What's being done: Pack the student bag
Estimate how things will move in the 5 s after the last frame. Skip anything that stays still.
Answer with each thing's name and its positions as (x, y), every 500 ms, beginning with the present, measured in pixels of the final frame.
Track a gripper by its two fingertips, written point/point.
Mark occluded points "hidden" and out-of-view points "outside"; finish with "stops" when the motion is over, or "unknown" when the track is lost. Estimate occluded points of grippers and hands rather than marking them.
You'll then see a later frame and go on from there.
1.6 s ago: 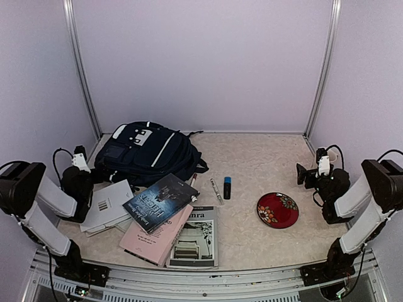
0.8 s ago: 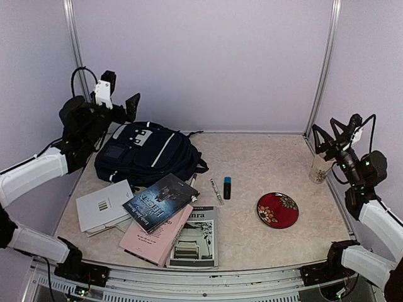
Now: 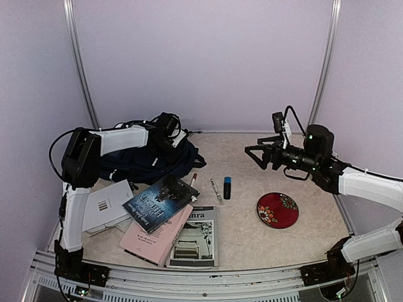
navy backpack: (147, 153) (157, 152) (167, 152) (176, 156) (177, 159) (180, 157) (187, 145) (189, 144) (186, 139) (172, 127) (172, 125)
robot's left gripper: (170, 154)/(176, 160) (156, 124)/(157, 124) (153, 111)/(154, 112) (177, 137)/(178, 138) (186, 143)/(187, 144) (173, 125)/(188, 137) (141, 118)/(157, 140) (158, 138)/(167, 159) (174, 145)/(175, 147) (156, 116)/(158, 117) (160, 113)/(162, 114)
robot's right gripper: (246, 149)/(257, 142) (245, 143)/(256, 134) (221, 133)/(229, 124) (208, 162)/(220, 156) (207, 168)/(219, 165) (215, 153)/(216, 153) (225, 119)/(226, 119) (221, 121)/(221, 121) (226, 108)/(226, 106) (249, 84)/(260, 80) (180, 153)/(188, 146)

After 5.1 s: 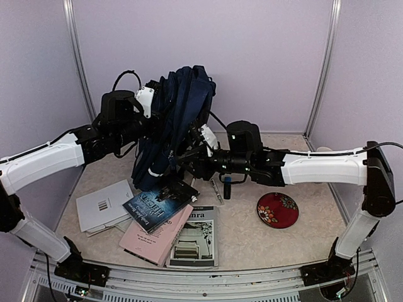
navy backpack: (173, 125) (174, 126) (175, 126) (177, 132) (178, 145) (177, 156) (175, 161) (172, 162) (169, 166) (166, 170) (166, 169)
dark blue book: (161, 203) (161, 203) (161, 203) (160, 201) (160, 197) stops
white book with barcode logo: (106, 206) (106, 206) (106, 206) (105, 207) (102, 210) (97, 214) (95, 214) (94, 214) (91, 215) (86, 216) (86, 216)
robot's left gripper: (161, 113)/(163, 114) (162, 114)/(164, 115) (162, 115)/(165, 115) (163, 118)/(166, 119) (167, 138)/(169, 140) (167, 151)/(170, 155) (182, 113)/(197, 136) (192, 131)/(203, 147) (191, 149)/(192, 151) (176, 155)/(177, 156) (177, 154)/(178, 156)
robot's right gripper: (178, 162)/(185, 156) (171, 167)/(176, 162) (172, 165)/(175, 163) (175, 166)/(175, 165) (198, 157)/(198, 157) (221, 140)/(221, 140) (210, 144)/(210, 144) (212, 146)/(212, 146) (231, 138)/(231, 138) (221, 143)/(222, 143) (187, 166)/(196, 159)

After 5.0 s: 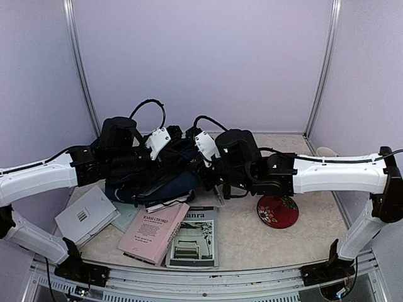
navy backpack: (166, 169) (166, 169) (168, 172) (172, 175) (181, 179) (182, 176) (180, 170) (177, 165) (174, 163) stops
grey ianra magazine: (193, 237) (193, 237) (193, 237) (193, 237) (193, 237) (193, 237) (193, 237) (193, 237) (193, 237) (195, 239) (222, 226)
pink book: (153, 232) (153, 232) (153, 232) (152, 233) (147, 239) (146, 240) (146, 240) (146, 240) (146, 241) (142, 246) (140, 251)
dark blue book: (161, 195) (161, 195) (161, 196) (161, 197) (166, 203) (167, 204) (167, 204) (167, 204) (167, 204) (163, 203) (162, 204)
robot's left gripper: (177, 154)/(178, 156) (177, 153)/(178, 155) (178, 155)/(179, 157) (179, 165)/(180, 167) (175, 160)/(175, 163) (167, 143)/(168, 145) (161, 131)/(162, 132) (152, 123)/(154, 125) stops
robot's right gripper: (188, 166)/(197, 159) (200, 163)/(201, 163) (212, 156)/(212, 156) (233, 153)/(233, 153) (233, 150)/(234, 149) (226, 147)/(228, 146) (246, 123)/(260, 121) (226, 219)/(239, 215) (203, 236)/(216, 235) (207, 232)/(211, 233) (231, 224)/(231, 224)

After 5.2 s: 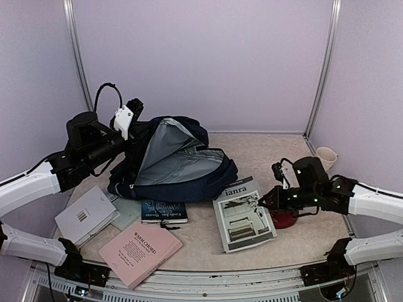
navy backpack: (171, 162) (171, 162) (172, 166) (173, 169) (174, 172) (173, 171) (172, 170) stops
grey ianra magazine: (244, 215) (278, 156) (225, 166) (208, 187) (195, 178) (189, 173) (184, 170) (189, 174) (188, 174) (187, 173) (185, 172)
robot's left gripper: (149, 124)/(150, 125) (149, 124)/(151, 126) (156, 129)/(157, 130) (160, 133)/(161, 135) (163, 138)/(164, 140) (163, 139)/(164, 140) (163, 138)/(164, 140) (162, 139)/(163, 141) (161, 138)/(162, 140) (158, 137)/(159, 138) (157, 136)/(158, 138)
robot's right gripper: (259, 203)/(259, 203) (297, 156)/(297, 156) (244, 142)/(244, 142) (221, 173)/(221, 173) (204, 146)/(211, 148) (217, 173)/(226, 171) (199, 177)/(208, 175) (217, 155)/(227, 153) (197, 178)/(206, 177) (165, 243)/(179, 235) (170, 243)/(172, 242)

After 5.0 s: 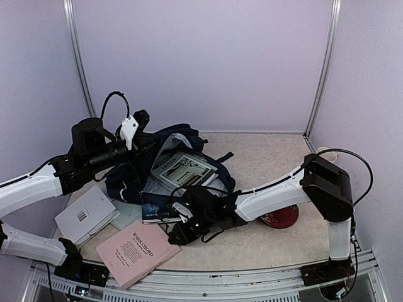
navy backpack: (170, 170) (169, 169) (164, 166) (164, 165) (160, 161) (157, 159) stops
grey ianra magazine: (185, 172) (184, 172) (179, 171) (177, 170) (174, 168) (170, 165) stops
pink book: (138, 252) (138, 252) (138, 252) (138, 252) (136, 250) (135, 249) (172, 256) (191, 260) (189, 261) (183, 266) (183, 267)
dark blue book: (165, 205) (165, 205) (165, 205) (164, 205) (160, 204) (158, 203) (178, 201) (190, 202) stops
robot's left gripper: (157, 136)/(158, 138) (155, 135)/(156, 136) (146, 129)/(148, 131) (145, 130)/(146, 131) (137, 125)/(138, 126) stops
robot's right gripper: (170, 243)/(172, 242) (187, 243)/(187, 243) (164, 239)/(171, 236) (160, 240)/(166, 237) (169, 250)/(177, 247) (166, 239)/(168, 239) (201, 254)/(201, 254) (219, 232)/(237, 226) (199, 239)/(208, 236) (199, 236)/(199, 236) (187, 224)/(198, 220)

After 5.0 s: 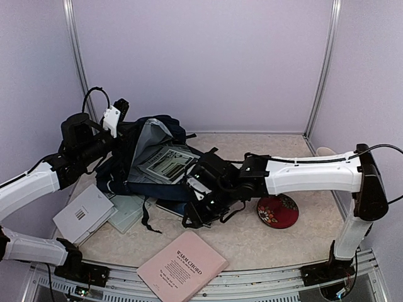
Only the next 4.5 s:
navy backpack: (156, 159) (158, 170) stops
pink book: (183, 267) (183, 267) (183, 267) (179, 266) (171, 262) (163, 251) (173, 241) (190, 242) (209, 241) (228, 239)
robot's left gripper: (135, 124)/(137, 125) (157, 132)/(173, 150) (152, 233)/(166, 248) (164, 252)/(176, 263) (159, 249)/(168, 259) (156, 231)/(165, 240) (163, 226)/(171, 234) (166, 235)/(173, 243) (182, 221)/(185, 226) (193, 218)/(198, 229)
robot's right gripper: (184, 225)/(196, 221) (205, 252)/(230, 243) (206, 270)/(229, 269) (196, 261)/(215, 264) (186, 263)/(204, 261) (179, 240)/(199, 237) (179, 228)/(200, 222) (167, 209)/(188, 205) (152, 223)/(172, 220) (206, 232)/(231, 236)

